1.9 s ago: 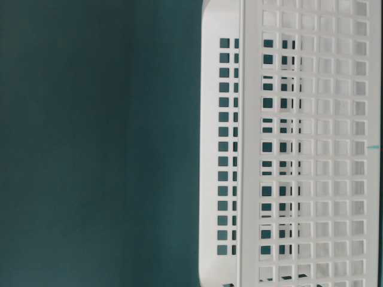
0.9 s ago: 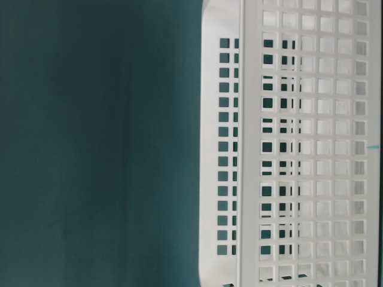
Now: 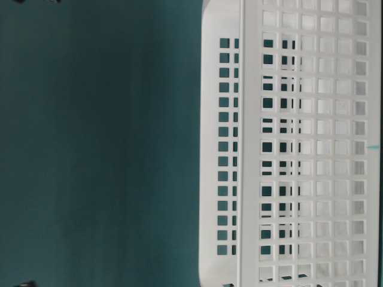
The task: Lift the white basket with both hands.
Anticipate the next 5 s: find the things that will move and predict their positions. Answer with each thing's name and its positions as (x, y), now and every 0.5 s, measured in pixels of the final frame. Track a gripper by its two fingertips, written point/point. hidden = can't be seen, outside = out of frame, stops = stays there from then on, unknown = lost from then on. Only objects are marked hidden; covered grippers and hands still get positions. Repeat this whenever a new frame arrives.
white plastic basket: (293, 145) (293, 145) (293, 145) (293, 145) (293, 145) (293, 145) (293, 145) (293, 144) (293, 143) (283, 144) (241, 144)
left gripper: outside (141, 286)/(141, 286) (148, 286)/(148, 286) (159, 276)/(159, 281) (182, 274)/(183, 279) (231, 276)/(229, 280) (271, 278)/(270, 282) (272, 278)/(279, 284) (273, 277)/(288, 286) (264, 279)/(283, 286) (223, 283)/(239, 286)
right gripper: outside (153, 0)/(153, 0) (155, 0)/(158, 0) (181, 6)/(182, 2) (195, 13)/(195, 9) (234, 17)/(233, 13) (269, 18)/(269, 15) (272, 15)/(280, 9) (275, 12)/(290, 3) (262, 11)/(285, 1) (208, 13)/(241, 1)

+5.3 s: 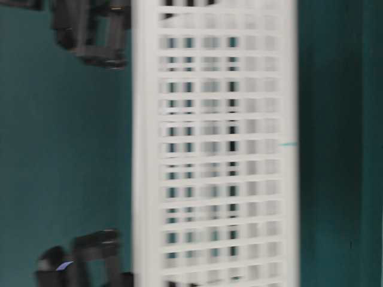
white plastic basket: (215, 145) (100, 153) (31, 143) (9, 142) hidden hidden hidden (37, 142) (102, 142) (167, 147) (233, 152)
left gripper: (199, 285)/(212, 286) (65, 286)/(101, 286) (22, 283)/(42, 286) outside outside outside outside outside (66, 272)/(121, 284) (136, 278)/(178, 285) (206, 285)/(235, 286)
right gripper: (176, 15)/(215, 1) (90, 23)/(135, 8) (30, 8)/(57, 0) outside outside outside outside outside (63, 12)/(85, 5) (135, 15)/(161, 5) (207, 19)/(237, 6)

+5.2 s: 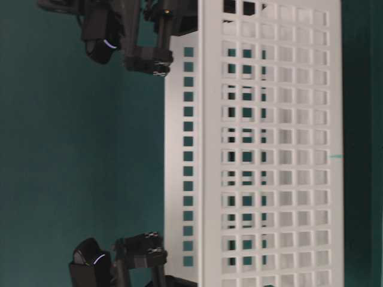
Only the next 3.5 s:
white plastic basket: (259, 154) (283, 153) (290, 151) (291, 149) (292, 146) (292, 144) stops
left gripper: (233, 286)/(257, 286) (265, 286)/(286, 286) (274, 286)/(296, 286) (275, 284)/(298, 286) (277, 281)/(299, 286) (273, 262)/(284, 267) (247, 246)/(247, 250) (130, 259)/(130, 264)
right gripper: (235, 21)/(266, 6) (269, 18)/(294, 7) (275, 16)/(301, 5) (277, 13)/(302, 3) (279, 10)/(302, 1) (287, 12)/(298, 6) (273, 17)/(271, 15) (154, 34)/(153, 30)

